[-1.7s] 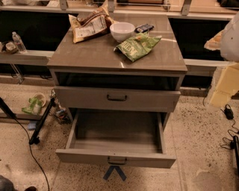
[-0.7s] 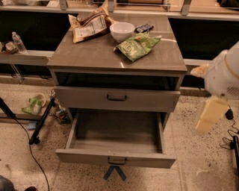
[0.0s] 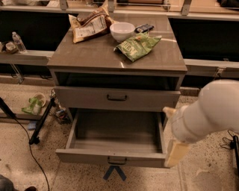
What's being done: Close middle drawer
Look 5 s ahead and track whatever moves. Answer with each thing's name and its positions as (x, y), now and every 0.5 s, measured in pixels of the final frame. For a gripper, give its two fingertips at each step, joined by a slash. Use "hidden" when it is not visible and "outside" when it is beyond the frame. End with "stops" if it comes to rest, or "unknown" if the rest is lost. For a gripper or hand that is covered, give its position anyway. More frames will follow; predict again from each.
gray drawer with dark handle: (117, 139) (117, 139) (117, 139) (117, 139) (117, 139) (117, 139) (117, 139) (117, 139) (117, 138) (117, 135) (117, 133)
robot gripper: (164, 109)/(168, 166) (158, 115)/(160, 169) (153, 120)/(155, 172) (148, 124)/(149, 174) (142, 127)/(143, 175) (139, 128)/(140, 173) (135, 129)/(136, 170) (131, 132)/(132, 167) (128, 138)/(129, 162) (129, 142)/(129, 154) (131, 140)/(131, 146)

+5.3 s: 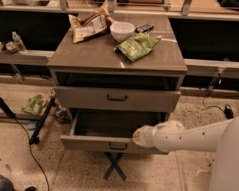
robot gripper: (133, 137)/(133, 140) (136, 125)/(136, 144) (140, 115)/(140, 151) (141, 124)/(141, 141) (141, 134)/(141, 137) (140, 136)/(141, 140) (140, 138)/(140, 142) (138, 147)/(138, 151) (137, 150)/(137, 153) (140, 143)/(140, 146) (141, 138)/(141, 141)

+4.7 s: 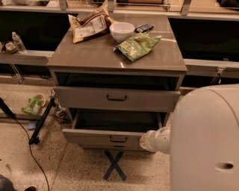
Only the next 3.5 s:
gray drawer with dark handle: (117, 128) (117, 127) (117, 126) (118, 124) (118, 122) stops
robot gripper: (141, 140)/(141, 144) (142, 137)/(142, 140) (142, 134)/(142, 137) (142, 129)/(142, 132) (144, 127)/(144, 130) (147, 126)/(147, 129) (153, 126)/(153, 129) (159, 127)/(159, 130)

